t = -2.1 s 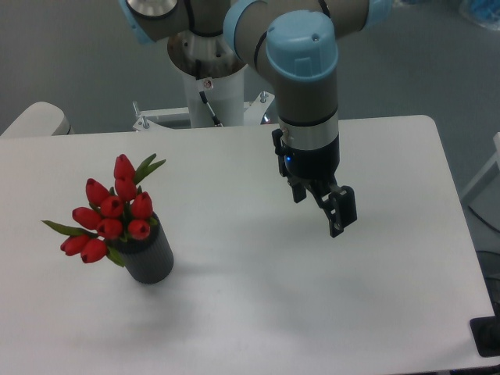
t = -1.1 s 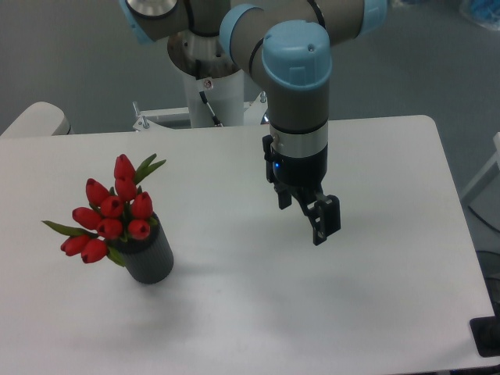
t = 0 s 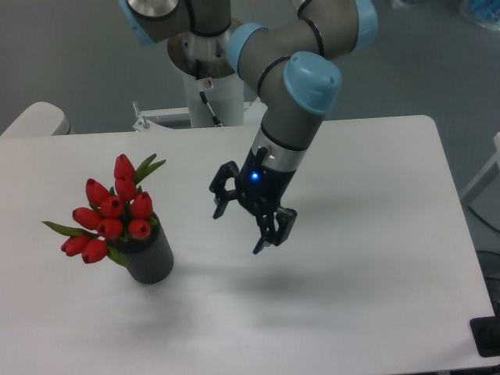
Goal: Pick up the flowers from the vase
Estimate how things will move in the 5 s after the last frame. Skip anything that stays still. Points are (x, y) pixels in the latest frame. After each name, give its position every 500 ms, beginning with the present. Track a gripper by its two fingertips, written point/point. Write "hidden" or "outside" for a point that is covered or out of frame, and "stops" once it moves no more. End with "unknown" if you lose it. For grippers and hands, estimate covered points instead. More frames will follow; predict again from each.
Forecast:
gripper: (256, 248)/(219, 217) (215, 239)/(180, 203) (182, 233)/(151, 194) (160, 238)/(134, 198) (164, 238)/(140, 199) (158, 235)/(135, 196) (145, 237)/(121, 196) (143, 238)/(119, 198) (129, 239)/(106, 197) (130, 242)/(108, 200) (124, 238)/(110, 211)

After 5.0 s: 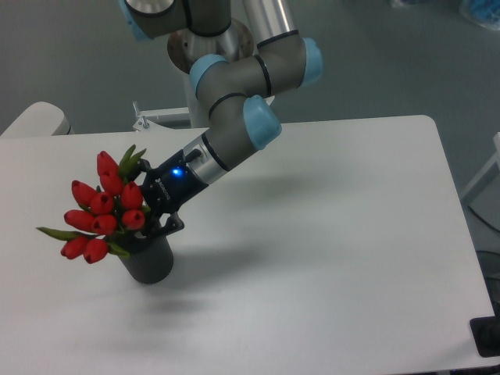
bouquet of red tulips: (105, 213) (104, 213) (110, 213) (116, 208) (121, 200) (124, 186) (138, 173) (192, 166) (259, 164) (296, 175) (332, 186)
gripper: (124, 238)/(110, 211) (124, 234)/(114, 216) (131, 234)/(122, 218) (130, 228)/(122, 215) (130, 216)/(122, 204) (127, 206)/(118, 193) (134, 196)/(123, 183) (174, 190)/(163, 179) (247, 192)/(236, 183) (309, 213)/(298, 206) (326, 215)/(314, 207)

